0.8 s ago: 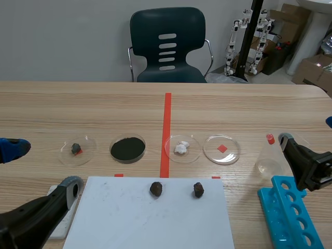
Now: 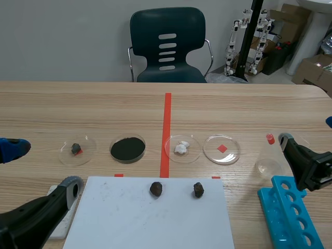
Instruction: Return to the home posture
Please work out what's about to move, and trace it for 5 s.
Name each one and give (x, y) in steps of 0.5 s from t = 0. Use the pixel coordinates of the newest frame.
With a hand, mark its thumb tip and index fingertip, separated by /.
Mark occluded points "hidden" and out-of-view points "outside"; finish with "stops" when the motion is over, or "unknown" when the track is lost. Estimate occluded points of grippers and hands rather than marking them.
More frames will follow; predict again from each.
right robot hand: (283, 136)/(327, 121) (282, 137)/(326, 122) (280, 150)/(330, 132) (276, 202)/(328, 154) (284, 227)/(327, 164) (284, 227)/(324, 160) (282, 219)/(323, 153) (282, 214)/(324, 148) stops

